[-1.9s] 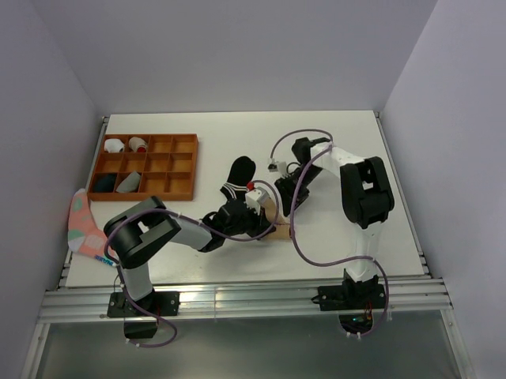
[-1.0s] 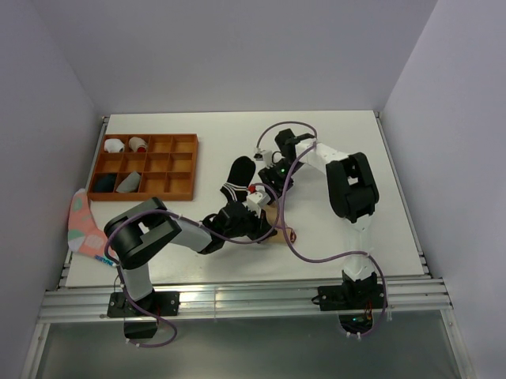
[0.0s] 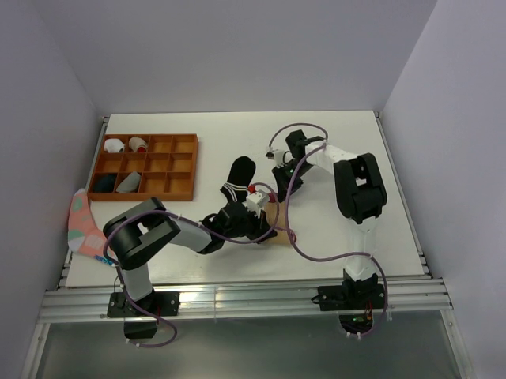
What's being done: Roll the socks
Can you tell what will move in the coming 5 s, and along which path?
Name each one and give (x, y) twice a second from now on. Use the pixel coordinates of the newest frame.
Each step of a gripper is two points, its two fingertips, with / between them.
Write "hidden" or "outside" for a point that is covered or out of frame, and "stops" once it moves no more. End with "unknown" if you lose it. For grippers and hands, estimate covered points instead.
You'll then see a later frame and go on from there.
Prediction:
tan sock with red toe: (278, 224) (281, 222) (285, 219) (287, 218) (288, 218) (289, 218) (288, 218) (287, 218) (285, 217) (283, 217) (280, 217)
robot's right gripper: (280, 200)/(280, 200) (287, 199)/(287, 199) (291, 198)/(291, 198) (293, 199)/(294, 198) (298, 199)/(303, 195) (307, 226)/(310, 213) (299, 236)/(299, 215) (293, 242)/(290, 221) (295, 238)/(293, 224) (291, 235)/(291, 229) (288, 234)/(288, 229)

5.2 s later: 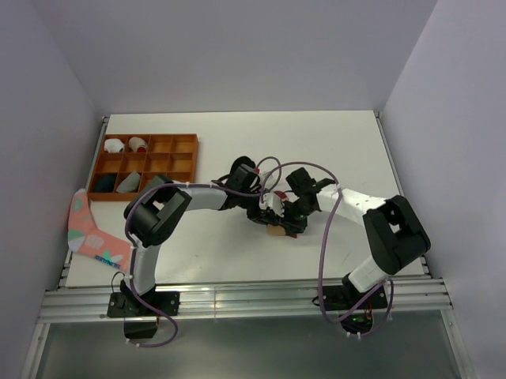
robot's left gripper: (275, 224)/(276, 224) (268, 219)/(272, 218) (259, 216)/(264, 216) (251, 221)/(256, 222) (266, 214)/(273, 220) (271, 216)/(278, 223) (275, 217)/(282, 225) (280, 222)/(283, 226) (285, 226)/(285, 226) stops
robot's right gripper: (287, 234)/(287, 228) (284, 231)/(284, 227) (284, 232)/(285, 227) (284, 232)/(284, 229) (286, 232)/(286, 230) (286, 232)/(287, 230) (286, 232)/(287, 230) (287, 232)/(288, 231) (290, 234)/(291, 232) (300, 221)/(302, 215) (306, 228)/(308, 215)

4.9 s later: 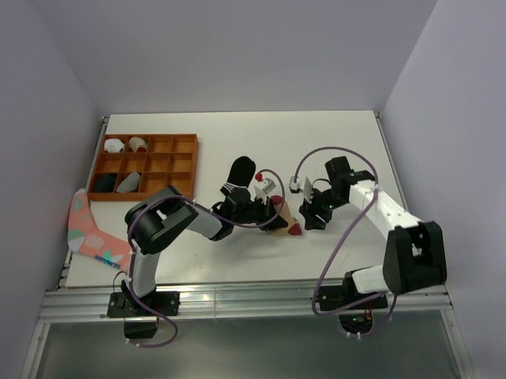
tan sock with red toe: (283, 220) (283, 220) (283, 219) (281, 219) (278, 219) (274, 220) stops
robot's left gripper: (286, 225)/(286, 225) (285, 227)/(285, 227) (285, 227)/(285, 227) (282, 227)/(282, 227) (280, 226)/(280, 226) (276, 223)/(277, 223) (271, 221)/(274, 221) (259, 220)/(265, 221) (247, 218)/(253, 221) (256, 212)/(264, 217) (261, 214)/(269, 220)
robot's right gripper: (305, 228)/(308, 216) (302, 232)/(302, 217) (292, 238)/(291, 219) (289, 239)/(288, 221) (286, 231)/(285, 224) (283, 231)/(283, 225) (281, 231)/(281, 225) stops

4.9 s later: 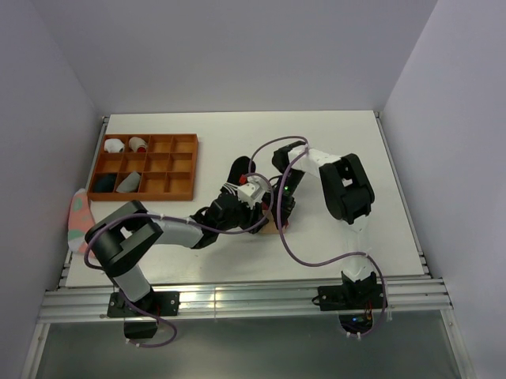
robot's left gripper: (260, 214)/(268, 220) (264, 215)/(272, 221) (272, 218)/(272, 218) (273, 219)/(273, 219) (272, 221)/(272, 221) (272, 222)/(272, 222) (273, 223)/(273, 223) (274, 224)/(274, 224) (273, 224)/(273, 224) (275, 223)/(275, 223) (269, 221)/(271, 221)
robot's right gripper: (279, 228)/(280, 225) (279, 228)/(281, 225) (280, 228)/(281, 225) (281, 228)/(284, 222) (281, 216)/(284, 207) (295, 225)/(297, 211) (291, 236)/(292, 216) (286, 237)/(285, 217) (282, 233)/(281, 217) (281, 232)/(280, 221) (277, 234)/(277, 225)

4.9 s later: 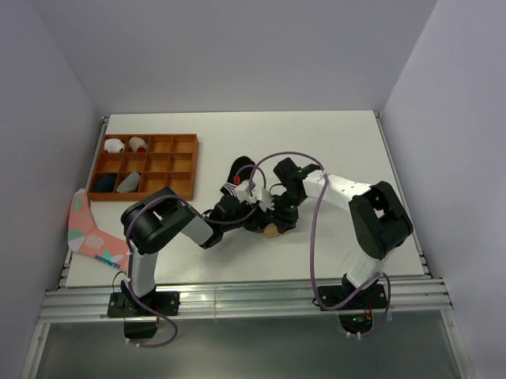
robot's left gripper: (272, 221)/(273, 221) (263, 220)/(266, 220) (253, 220)/(259, 219) (241, 217)/(247, 216) (255, 220)/(256, 220) (261, 220)/(262, 220) (254, 224)/(259, 224) (237, 228)/(244, 227) (252, 239)/(259, 238) (250, 222)/(261, 223) (255, 227)/(264, 232)
robot's right gripper: (279, 233)/(279, 224) (274, 235)/(274, 227) (271, 235)/(271, 227) (271, 235)/(272, 227) (272, 234)/(273, 227) (272, 237)/(274, 232) stops

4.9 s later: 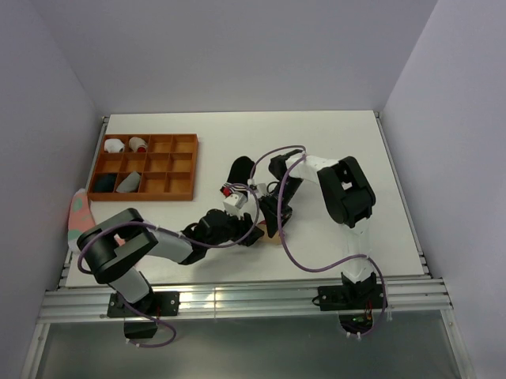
tan sock with red toe: (270, 232) (274, 231) (277, 227) (280, 223) (283, 219) (284, 218) (283, 218) (282, 219) (281, 219) stops
robot's left gripper: (254, 227)/(263, 232) (265, 229)/(266, 230) (271, 226)/(271, 226) (272, 221)/(272, 221) (275, 217)/(275, 217) (277, 216)/(277, 216) (269, 219)/(273, 219) (254, 226)/(262, 224) (271, 233)/(277, 229) (271, 228)/(278, 222) (271, 225)/(277, 218)
robot's right gripper: (271, 236)/(275, 234) (273, 236)/(278, 234) (278, 234)/(283, 230) (279, 228)/(286, 220) (284, 220)/(291, 209) (288, 221)/(291, 214) (286, 220)/(289, 217) (285, 220)/(288, 217) (284, 220)/(288, 218) (283, 221)/(286, 218) (279, 222)/(282, 221)

